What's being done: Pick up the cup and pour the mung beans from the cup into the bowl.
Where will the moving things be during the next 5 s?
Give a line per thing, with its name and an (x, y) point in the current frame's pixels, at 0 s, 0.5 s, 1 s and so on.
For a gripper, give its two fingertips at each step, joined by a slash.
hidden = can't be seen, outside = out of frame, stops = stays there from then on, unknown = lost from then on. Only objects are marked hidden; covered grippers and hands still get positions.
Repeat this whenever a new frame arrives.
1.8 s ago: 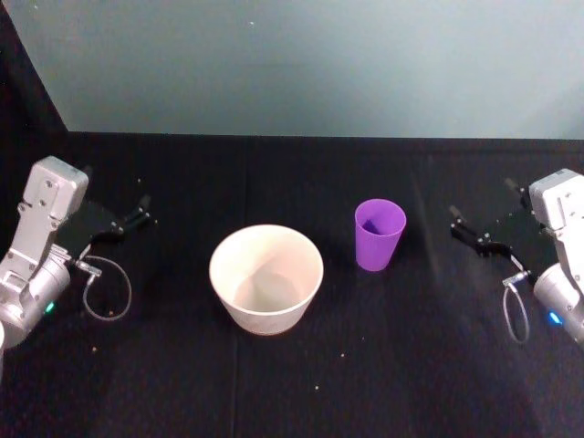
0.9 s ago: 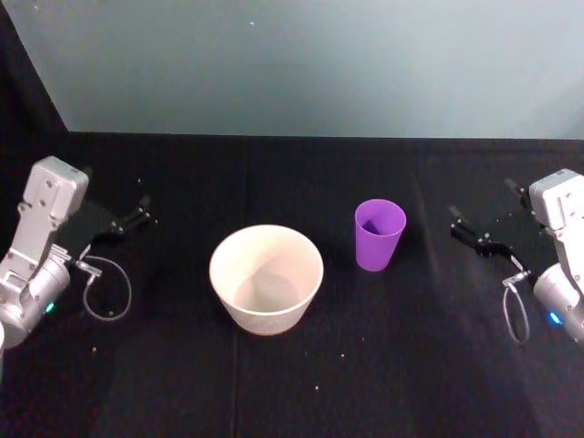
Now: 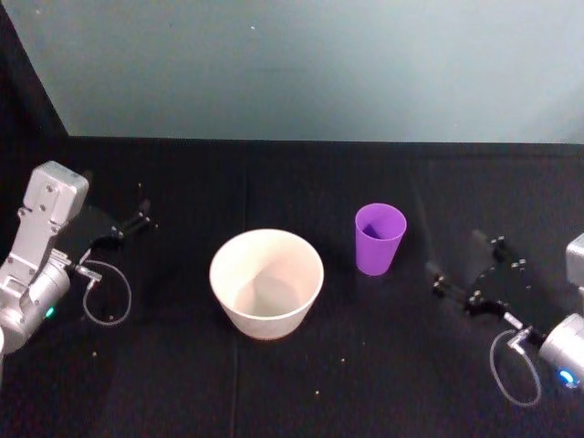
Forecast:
purple plastic cup: (379, 235) (379, 235) (374, 234) (377, 230) (379, 228) (379, 227) (381, 209) (388, 170) (393, 144) (393, 131) (393, 120)
robot's right gripper: (429, 265)/(474, 233) (377, 273)/(415, 237) (357, 248)/(396, 216) (351, 233)/(392, 203) (351, 232)/(392, 204) (355, 228)/(386, 206) (358, 209)/(390, 186) (362, 167)/(396, 142) (371, 112)/(407, 87) stops

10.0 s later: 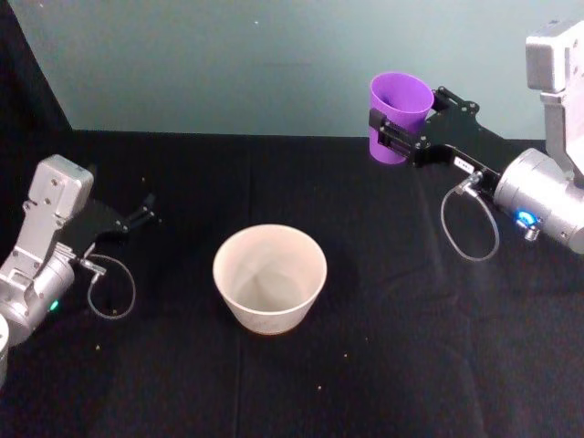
purple plastic cup: (399, 118) (399, 118) (398, 120) (393, 121) (374, 125) (348, 150) (323, 175) (319, 190) (320, 194) (318, 200) (317, 204)
green mung beans: hidden hidden hidden hidden hidden hidden (332, 181) (326, 194) (319, 204) (306, 227) (290, 256)
robot's right gripper: (371, 116)/(407, 91) (371, 116)/(407, 91) (371, 116)/(407, 91) (371, 116)/(407, 91) (348, 124)/(382, 95) (329, 167)/(354, 128) (311, 193)/(326, 149) (310, 211)/(315, 170) (305, 218)/(304, 181) (305, 222)/(298, 192) (304, 228)/(292, 202)

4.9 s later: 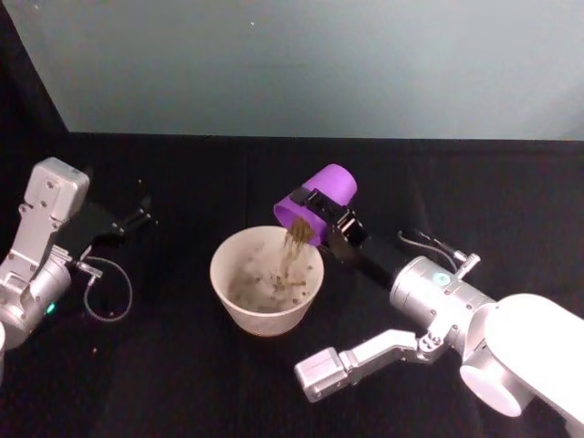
purple plastic cup: (317, 204) (317, 202) (317, 199) (331, 192) (360, 191) (383, 196) (378, 217) (370, 225) (367, 232) (366, 236) (366, 238)
green mung beans: (292, 253) (281, 271) (270, 288) stops
robot's right gripper: (304, 228)/(293, 201) (302, 222)/(288, 200) (303, 217)/(286, 201) (311, 212)/(297, 194) (352, 188)/(375, 148) (360, 203)/(389, 176) (357, 220)/(384, 196) (351, 230)/(377, 203) (349, 234)/(374, 206) (349, 237)/(373, 210) (345, 242)/(379, 205)

